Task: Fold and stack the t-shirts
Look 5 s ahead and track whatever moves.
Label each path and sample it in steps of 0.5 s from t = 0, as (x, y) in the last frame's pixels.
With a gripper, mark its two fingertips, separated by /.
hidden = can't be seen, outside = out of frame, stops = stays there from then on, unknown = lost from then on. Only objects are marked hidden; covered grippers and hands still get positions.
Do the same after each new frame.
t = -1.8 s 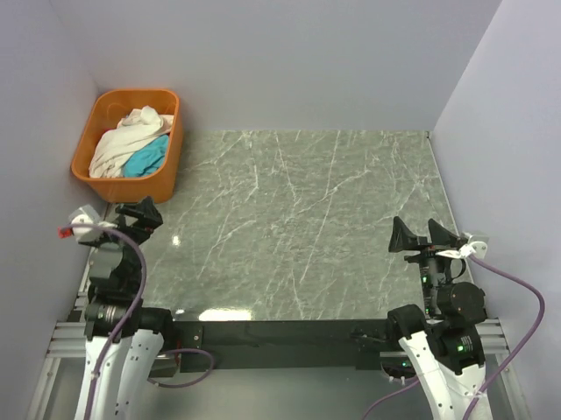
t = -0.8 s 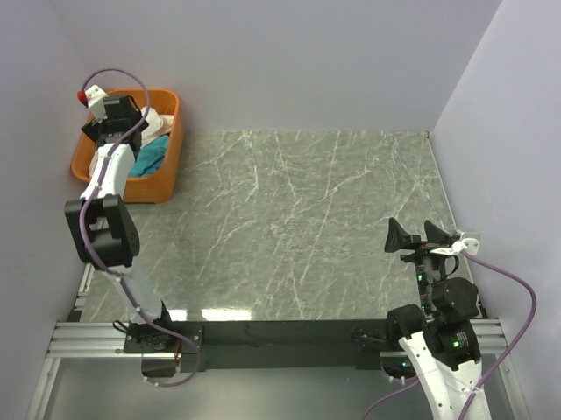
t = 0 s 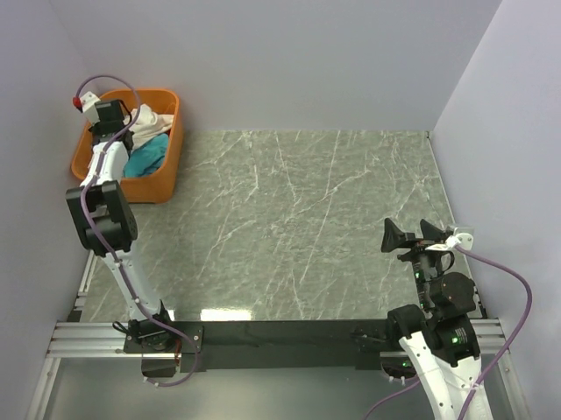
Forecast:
white t-shirt: (129, 138) (185, 121) (301, 189) (325, 241) (316, 257) (316, 257) (316, 244) (302, 213) (297, 208) (304, 222) (304, 223)
turquoise t-shirt: (146, 157) (139, 145) stops
robot's left gripper: (117, 135)/(117, 135) (199, 89)/(199, 89) (274, 130)/(276, 130) (226, 217)/(252, 214) (241, 245)/(263, 239) (253, 250)/(271, 245) (262, 245)/(262, 245) (230, 205)/(230, 205) (214, 199)/(217, 198) (191, 201)/(216, 192) (209, 242)/(229, 234)
robot's right gripper: (385, 216)/(419, 217) (390, 216)/(424, 218) (405, 210)/(439, 214) (353, 214)/(382, 214) (334, 240)/(357, 243) (331, 261)/(353, 264) (342, 260)/(342, 260) (350, 183)/(350, 183) (345, 178)/(345, 178) (348, 184)/(372, 187) (346, 233)/(367, 237)

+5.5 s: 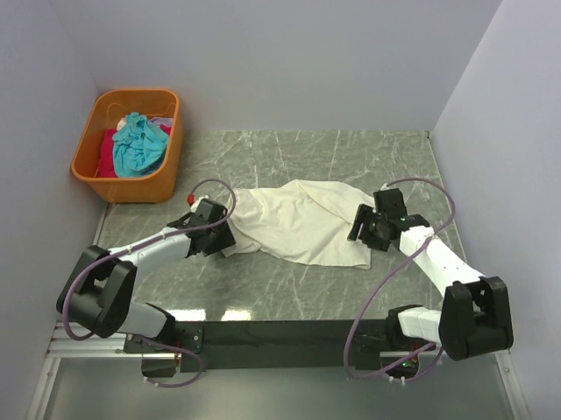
white t-shirt: (304, 223) (304, 223) (294, 207) (294, 217) stops
robot's left gripper: (220, 248)/(234, 241) (229, 245)/(229, 245) (199, 197)/(199, 197) (194, 198)/(194, 198) (216, 192)/(218, 191) (209, 208)/(222, 202) (218, 230)/(227, 226) (221, 234)/(231, 229) (224, 232)/(229, 230) (221, 216)/(221, 216) (210, 206)/(210, 206)
robot's right gripper: (348, 238)/(367, 245) (357, 253)/(369, 259) (387, 198)/(387, 198) (385, 193)/(385, 193) (364, 197)/(370, 199) (362, 197)/(382, 205) (359, 209)/(378, 217) (358, 209)/(377, 217) (359, 209)/(377, 217) (360, 216)/(378, 224) (361, 217)/(377, 224)

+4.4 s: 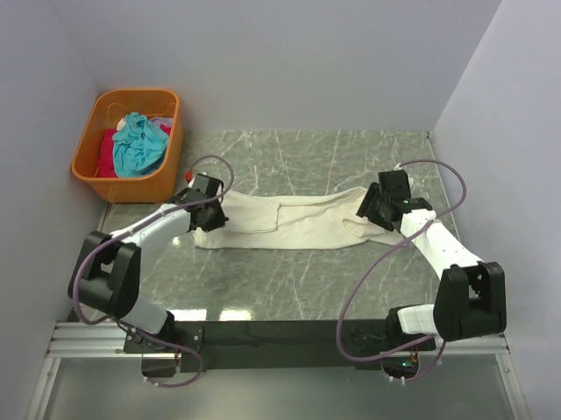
white t-shirt: (294, 221) (294, 221) (294, 221) (294, 221) (293, 221) (291, 219) (314, 153) (299, 197) (279, 255) (281, 264) (283, 241)
robot's left gripper: (223, 223)/(223, 223) (211, 205)/(211, 205) (209, 210)/(209, 210) (209, 208)/(209, 208) (209, 208)/(209, 208) (199, 191)/(199, 191) (139, 84)/(139, 84) outside (161, 103)/(161, 103) (211, 163)/(211, 163) (211, 137)/(211, 137)
robot's right gripper: (360, 214)/(378, 222) (362, 218)/(378, 225) (363, 210)/(377, 216) (361, 213)/(372, 218) (359, 214)/(369, 218) (379, 194)/(379, 194) (475, 101)/(475, 101) outside (433, 133)/(433, 133) (380, 182)/(380, 182) (379, 157)/(379, 157)

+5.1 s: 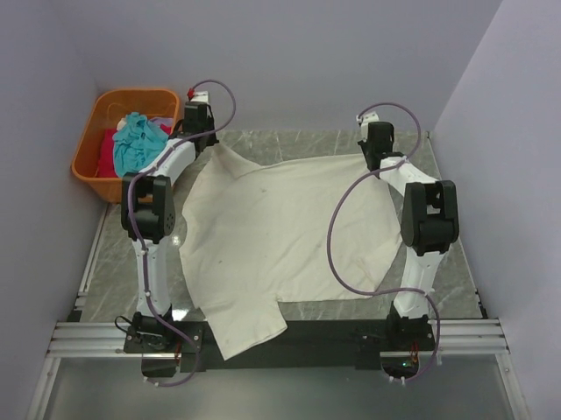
white t-shirt: (283, 238) (283, 238) (283, 241) (283, 244) (283, 248) (284, 251) (284, 251) (284, 251) (284, 251) (285, 250) (289, 244)
robot's left gripper: (211, 136)/(211, 136) (207, 146)/(207, 146) (208, 159)/(208, 159) (206, 180)/(206, 180) (210, 202)/(210, 202) (210, 229)/(210, 228) (192, 221)/(209, 201) (195, 199)/(212, 186) (195, 200)/(211, 190) (200, 198)/(206, 195) (205, 184)/(206, 184)
robot's right gripper: (379, 155)/(379, 155) (379, 157)/(379, 157) (383, 156)/(383, 156) (383, 158)/(383, 158) (382, 170)/(382, 170) (381, 187)/(382, 186) (373, 189)/(393, 192) (386, 179)/(397, 187) (380, 181)/(388, 188) (385, 183)/(385, 183) (396, 172)/(399, 174)

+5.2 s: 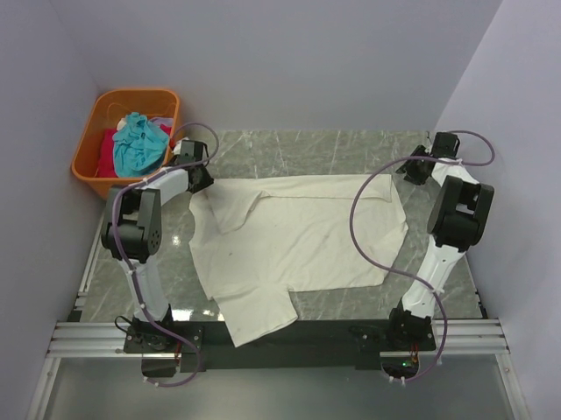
robot's left gripper: (202, 186)/(208, 182) (193, 186)/(220, 175) (171, 205)/(200, 194) (165, 202)/(195, 191) (161, 201)/(191, 189) (162, 203)/(192, 191) (163, 203)/(192, 191) (163, 203)/(192, 192) (166, 204)/(195, 193) (186, 217)/(211, 204) (205, 220)/(222, 208)
robot's right gripper: (396, 170)/(404, 177) (367, 186)/(382, 191) (359, 240)/(374, 242) (369, 249)/(371, 249) (406, 253)/(412, 261) (413, 239)/(424, 253) (371, 239)/(385, 246) (400, 254)/(412, 264) (412, 236)/(423, 249) (383, 199)/(390, 209) (375, 183)/(381, 194)

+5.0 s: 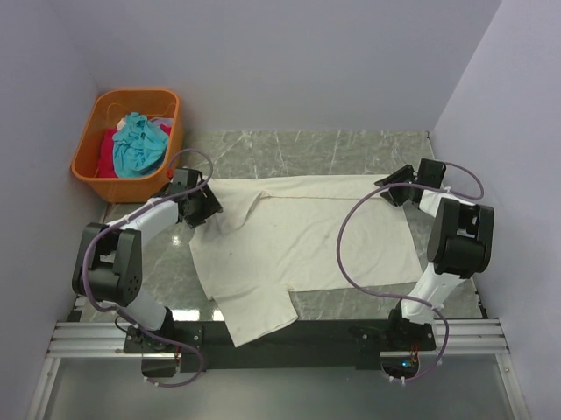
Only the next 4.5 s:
robot's left gripper: (206, 220)/(221, 209) (217, 226)/(228, 219) (225, 221)/(227, 220) (223, 210)/(223, 210) (222, 208)/(222, 208) (222, 208)/(222, 208) (222, 208)/(222, 208) (219, 208)/(219, 208) (218, 211)/(218, 211) (218, 214)/(219, 214)
robot's right gripper: (375, 182)/(381, 193) (368, 182)/(374, 192) (308, 189)/(315, 194) (262, 200)/(265, 202) (252, 203)/(255, 205) (249, 204)/(253, 207) (251, 207)/(251, 207) (254, 202)/(254, 202) (263, 210)/(263, 210) (274, 201)/(274, 201)

